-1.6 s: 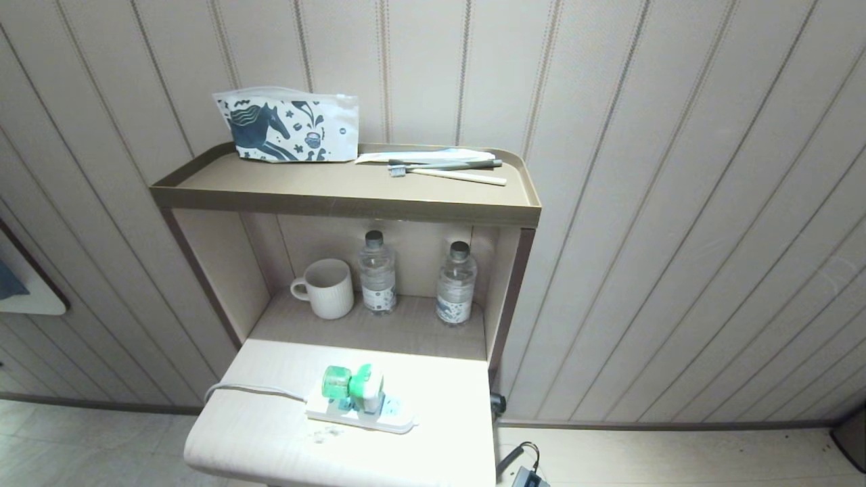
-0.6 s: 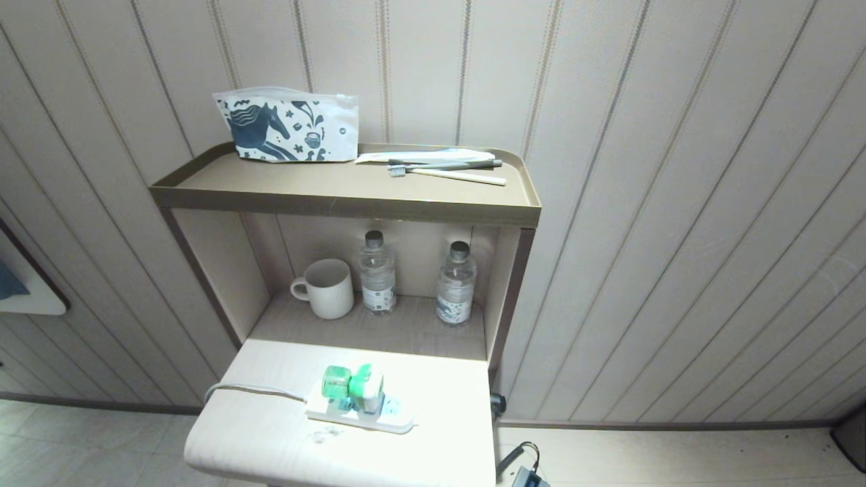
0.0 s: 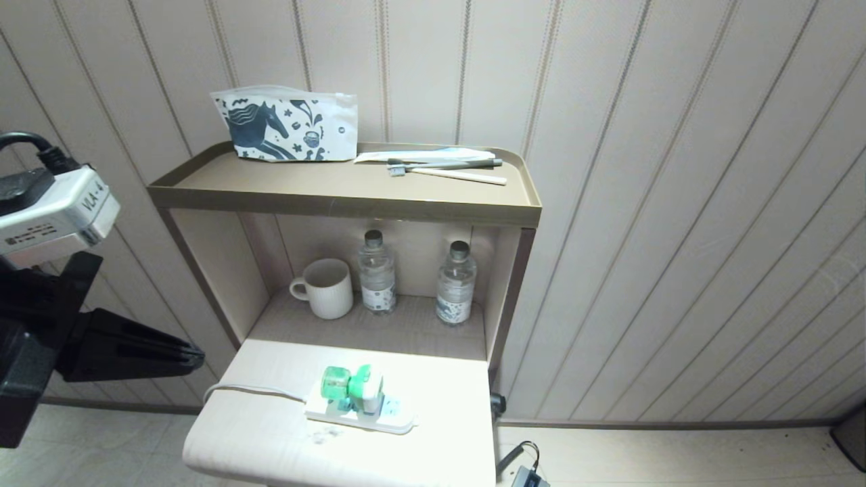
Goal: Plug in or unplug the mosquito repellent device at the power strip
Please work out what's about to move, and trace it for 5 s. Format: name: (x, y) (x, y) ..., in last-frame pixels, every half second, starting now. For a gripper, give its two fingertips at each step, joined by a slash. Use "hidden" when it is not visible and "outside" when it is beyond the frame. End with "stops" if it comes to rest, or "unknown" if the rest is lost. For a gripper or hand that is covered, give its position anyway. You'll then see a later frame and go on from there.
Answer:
robot's left gripper: (204, 362)/(203, 364) (271, 379)/(271, 381) (335, 363)/(326, 413) (365, 353)/(351, 419) (364, 364)/(347, 434) (372, 366)/(355, 436) (374, 371)/(356, 441) (377, 374)/(359, 444) (376, 384)/(359, 449) (372, 398)/(362, 435) (386, 384)/(379, 420)

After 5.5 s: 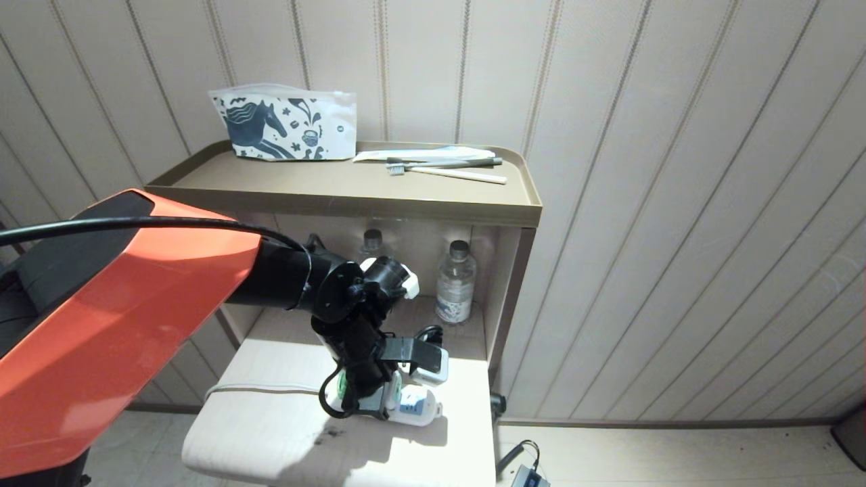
green and white mosquito repellent device: (369, 390) (369, 395) (371, 402) (373, 404) (376, 407) (376, 407) (377, 408) (379, 412) (384, 407) (388, 398) (387, 397)
white power strip: (382, 405) (383, 411) (388, 418) (390, 420) (392, 423) (392, 423) (393, 424) (394, 431) (398, 429) (397, 420) (395, 419)
robot's left gripper: (397, 384)/(390, 420) (394, 390)/(387, 428) (400, 396)/(393, 434) (402, 401)/(396, 439) (405, 405)/(400, 444) (404, 406)/(400, 445) (409, 407)/(405, 446) (412, 410)/(408, 450) (416, 404)/(413, 443) (422, 392)/(422, 429) (419, 394)/(419, 430)
robot's right gripper: outside (737, 413)/(738, 413) (563, 414)/(565, 414) (490, 440)/(492, 438) (457, 440)/(459, 440) (429, 428)/(430, 428) (427, 434)/(428, 434) (424, 425)/(425, 424) (428, 424)/(430, 423) (442, 428)/(443, 428) (439, 437)/(441, 436)

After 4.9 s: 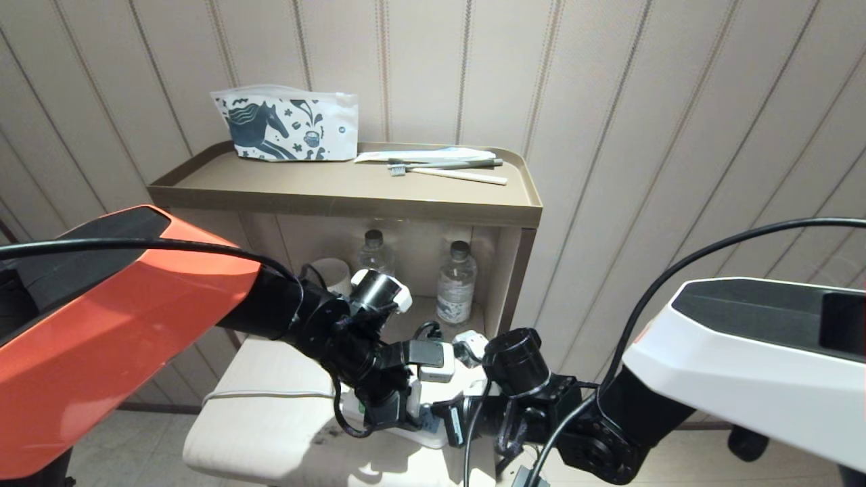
green and white mosquito repellent device: (388, 398) (380, 393) (377, 387) (376, 387) (376, 384) (375, 376) (373, 378) (372, 380) (377, 359) (338, 370) (271, 377)
white power strip: (396, 419) (390, 416) (387, 410) (384, 410) stops
robot's left gripper: (422, 395)/(421, 431) (408, 387)/(408, 422) (409, 380)/(409, 415) (410, 386)/(410, 421) (414, 384)/(414, 419) (414, 372)/(415, 407) (409, 386)/(410, 422) (412, 383)/(414, 419) (414, 352)/(418, 388) (381, 360)/(387, 398) (291, 380)/(299, 420)
robot's right gripper: (440, 436)/(442, 435) (439, 442)/(441, 441) (441, 445)/(442, 444) (431, 445)/(433, 444) (427, 446)/(428, 445) (428, 446)/(430, 446) (428, 446)/(429, 445) (423, 441)/(424, 440) (423, 442)/(425, 441) (430, 445)/(431, 444) (441, 440)/(442, 439)

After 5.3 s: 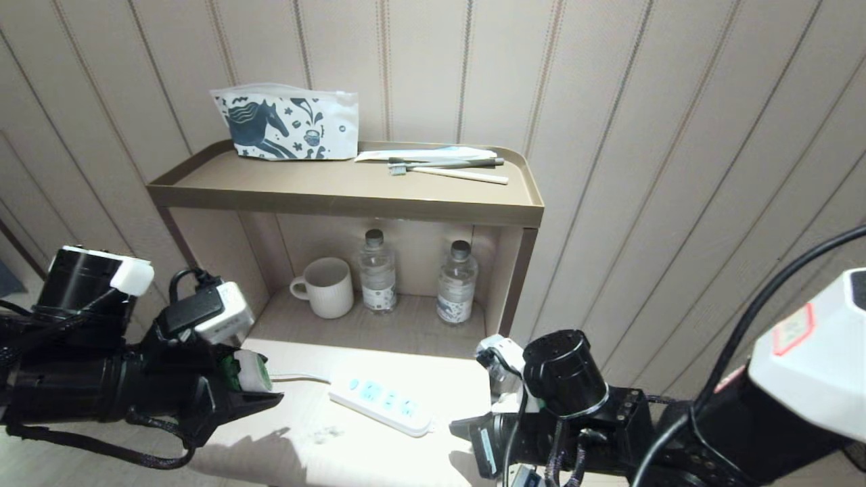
green and white mosquito repellent device: (233, 379) (161, 367) (98, 353) (80, 363) (97, 382) (125, 376) (137, 383) (134, 389) (133, 386) (125, 403) (122, 410)
robot's left gripper: (268, 367)/(283, 401) (200, 347)/(233, 363) (117, 334)/(163, 329) (92, 342)/(143, 334) (110, 359)/(157, 353) (154, 339)/(198, 343) (167, 356)/(210, 365) (146, 353)/(194, 360) (150, 353)/(199, 360) (142, 364)/(191, 372) (134, 376)/(183, 387)
robot's right gripper: (452, 434)/(453, 433) (531, 391)/(532, 390) outside outside outside outside stops

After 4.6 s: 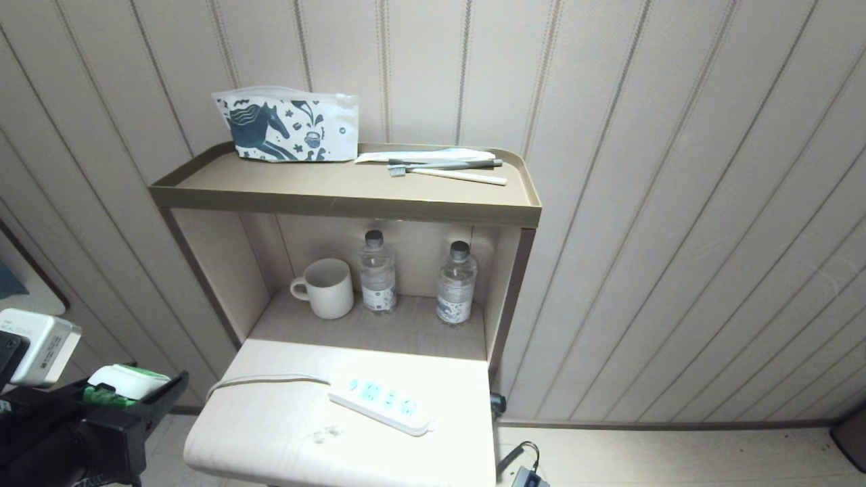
green and white mosquito repellent device: (123, 407) (121, 411) (119, 415) (119, 413) (116, 403) (107, 389) (93, 374) (87, 360) (92, 345) (156, 325) (219, 304)
white power strip: (380, 405) (380, 405) (380, 405) (380, 404) (379, 398) (376, 376) (372, 344) (370, 332) stops
robot's left gripper: (142, 372)/(190, 383) (134, 376)/(182, 386) (140, 383)/(187, 395) (140, 381)/(187, 392) (139, 373)/(187, 383) (133, 357)/(181, 367) (117, 340)/(167, 350) (111, 332)/(161, 340) (111, 303)/(163, 304) (155, 255)/(204, 247) (217, 256)/(259, 248)

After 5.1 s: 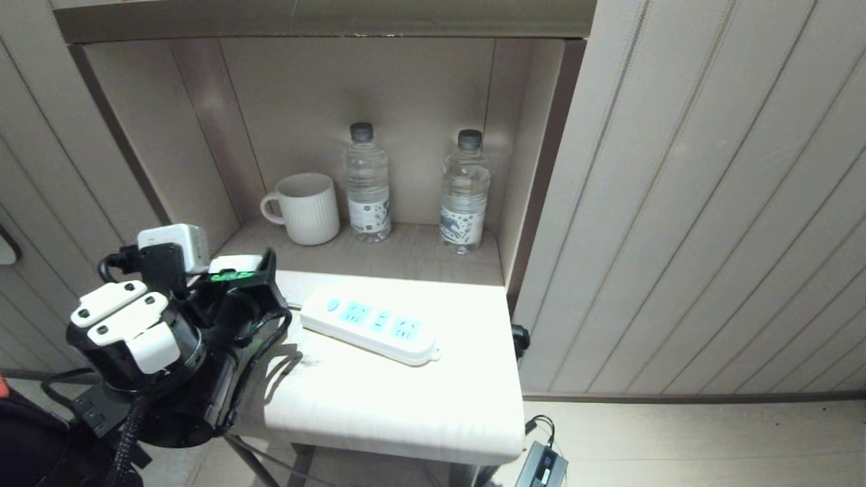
green and white mosquito repellent device: (235, 299) (240, 304) (245, 310) (250, 306) (254, 299) (251, 291) (252, 286) (254, 289) (254, 293) (257, 295) (269, 297)
robot's left gripper: (231, 262)/(272, 256) (243, 278)/(284, 274) (242, 283)/(283, 282) (246, 279)/(286, 279) (248, 284)/(287, 288) (242, 267)/(281, 270) (246, 267)/(284, 270) (249, 271)/(286, 274) (241, 273)/(288, 277) (231, 268)/(295, 273) (209, 254)/(286, 259)

